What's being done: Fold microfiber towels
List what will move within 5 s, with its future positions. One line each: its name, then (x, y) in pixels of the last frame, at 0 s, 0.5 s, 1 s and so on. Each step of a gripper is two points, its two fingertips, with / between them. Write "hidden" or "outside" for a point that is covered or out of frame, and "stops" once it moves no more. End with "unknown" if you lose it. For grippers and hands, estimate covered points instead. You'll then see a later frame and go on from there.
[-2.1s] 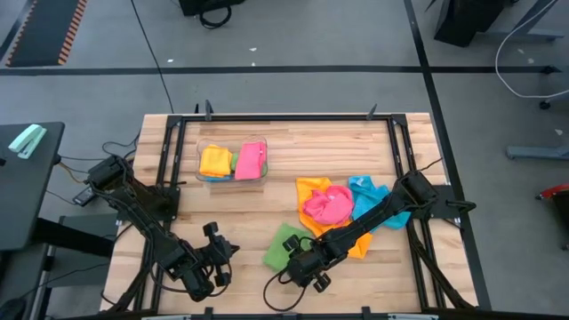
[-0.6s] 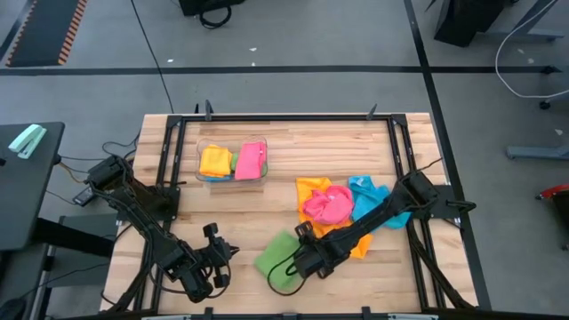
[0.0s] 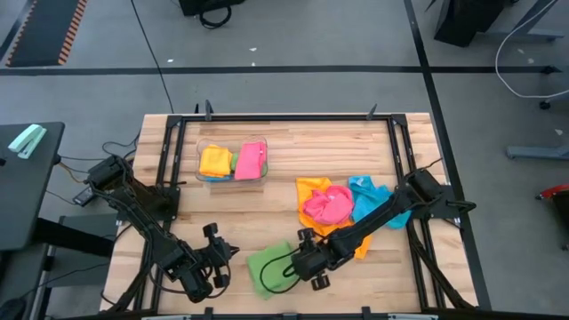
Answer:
robot's left gripper: (239, 249)/(239, 251) (239, 250)/(240, 251) (240, 251)/(240, 252) (240, 251)/(240, 253) (240, 251)/(240, 253) (240, 251)/(240, 252) (240, 252)/(240, 252) (241, 252)/(241, 253) (253, 262)/(251, 271) (261, 275)/(258, 285) (267, 281)/(262, 290)
robot's right gripper: (303, 267)/(300, 256) (296, 268)/(291, 257) (296, 290)/(288, 280) (296, 280)/(290, 274) (293, 275)/(292, 274) (294, 269)/(293, 269) (302, 272)/(301, 272) (304, 278)/(299, 273) (307, 273)/(303, 263) (306, 268)/(303, 258) (299, 268)/(296, 259)

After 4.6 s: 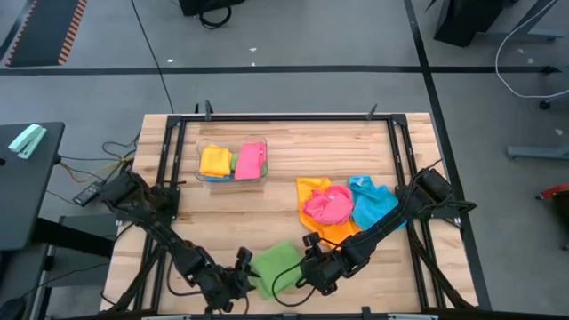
green microfiber towel: (276, 268) (276, 268) (276, 268) (276, 268) (275, 273) (275, 276) (277, 276) (279, 265) (280, 246) (280, 239) (280, 239)
robot's left gripper: (260, 278)/(256, 288) (269, 281)/(264, 290) (268, 280)/(264, 288) (267, 280)/(265, 283) (264, 289)/(263, 290) (263, 288)/(259, 295) (272, 279)/(267, 290) (280, 255)/(279, 263) (275, 236)/(277, 241) (272, 254)/(272, 262) (274, 254)/(273, 269)
robot's right gripper: (306, 268)/(303, 259) (299, 269)/(297, 259) (309, 276)/(306, 266) (309, 275)/(306, 266) (308, 274)/(306, 265) (308, 275)/(305, 265) (307, 274)/(304, 265) (306, 275)/(304, 265) (306, 273)/(304, 264) (288, 267)/(286, 257) (285, 260)/(284, 248)

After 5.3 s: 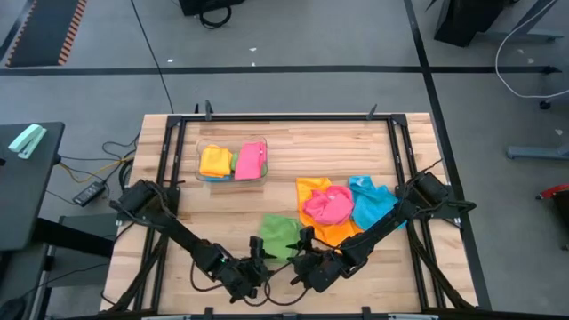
green microfiber towel: (280, 239) (280, 240) (281, 242) (278, 249) (276, 252) (276, 252) (275, 253) (273, 257) (276, 259) (282, 255) (285, 252)
robot's left gripper: (276, 257)/(275, 271) (276, 252)/(274, 264) (276, 260)/(276, 260) (271, 272)/(270, 274) (273, 266)/(269, 280) (271, 262)/(269, 269) (269, 265)/(269, 265) (267, 278)/(267, 279) (271, 275)/(270, 276) (276, 266)/(275, 268) (282, 252)/(281, 255)
robot's right gripper: (287, 256)/(287, 245) (288, 256)/(287, 245) (282, 246)/(281, 234) (276, 248)/(275, 236) (278, 246)/(277, 234) (278, 246)/(277, 234) (278, 247)/(277, 235) (275, 252)/(275, 239) (278, 266)/(277, 253) (290, 264)/(290, 252) (292, 264)/(292, 252)

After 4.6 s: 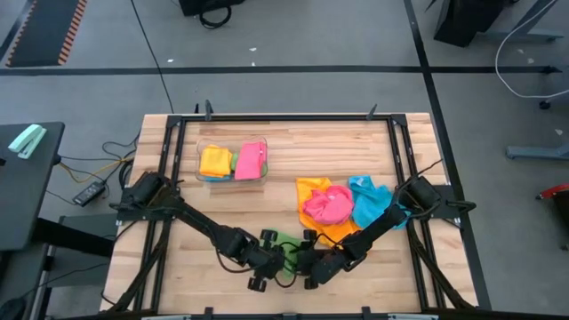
robot's left gripper: (277, 264)/(277, 265) (282, 249)/(281, 252) (285, 240)/(283, 244) (289, 222)/(285, 233) (288, 226)/(285, 234) (291, 230)/(289, 236) (291, 230)/(290, 235) (292, 230)/(290, 235) (287, 235)/(286, 239) (271, 268)/(266, 274) (278, 263)/(270, 268)
robot's right gripper: (291, 264)/(291, 252) (292, 264)/(292, 252) (291, 264)/(292, 252) (290, 264)/(292, 253) (290, 264)/(293, 253) (297, 265)/(301, 254) (292, 260)/(295, 248) (290, 254)/(293, 243) (297, 250)/(302, 240) stops

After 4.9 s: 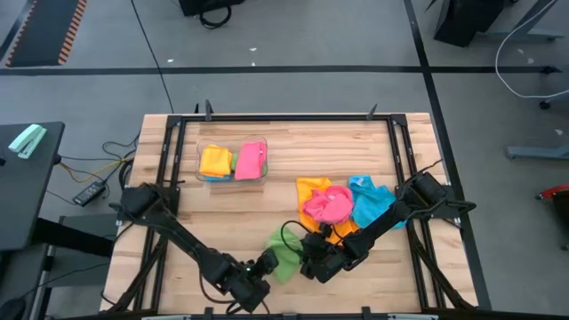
green microfiber towel: (284, 254) (287, 252) (290, 250) (295, 247) (296, 249) (297, 250) (298, 250) (298, 249) stops
robot's left gripper: (277, 264)/(269, 271) (277, 261)/(273, 263) (282, 253)/(281, 255) (286, 239)/(286, 242) (292, 240)/(290, 248) (295, 238)/(292, 248) (296, 236)/(294, 245) (295, 236)/(293, 245) (295, 236)/(293, 245) (289, 243)/(286, 250) (294, 239)/(292, 245)
robot's right gripper: (297, 250)/(302, 240) (297, 250)/(302, 240) (297, 250)/(302, 240) (297, 251)/(302, 241) (298, 253)/(302, 242) (304, 253)/(307, 242) (297, 259)/(299, 247) (303, 252)/(307, 241) (309, 251)/(313, 240) stops

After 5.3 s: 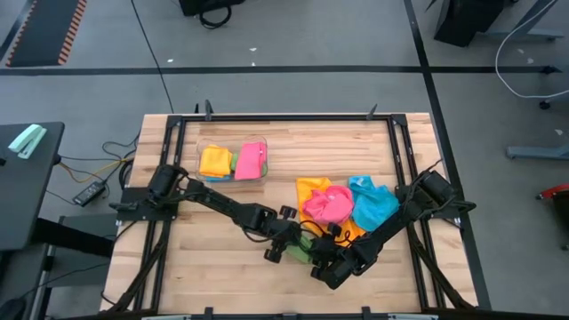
green microfiber towel: (299, 244) (297, 244) (296, 244) (296, 244) (294, 244) (294, 244) (294, 244) (290, 241) (279, 240) (270, 215) (254, 170)
robot's left gripper: (292, 234)/(291, 240) (281, 236)/(280, 240) (280, 238)/(277, 246) (284, 237)/(281, 248) (283, 222)/(283, 232) (290, 224)/(289, 240) (288, 230)/(286, 244) (286, 236)/(286, 237) (273, 231)/(272, 233) (263, 212)/(262, 214) (245, 166)/(246, 167)
robot's right gripper: (307, 251)/(311, 240) (308, 251)/(312, 240) (307, 249)/(312, 239) (307, 250)/(312, 240) (307, 251)/(311, 240) (307, 250)/(311, 239) (307, 250)/(311, 239) (307, 250)/(311, 239) (317, 233)/(322, 222) stops

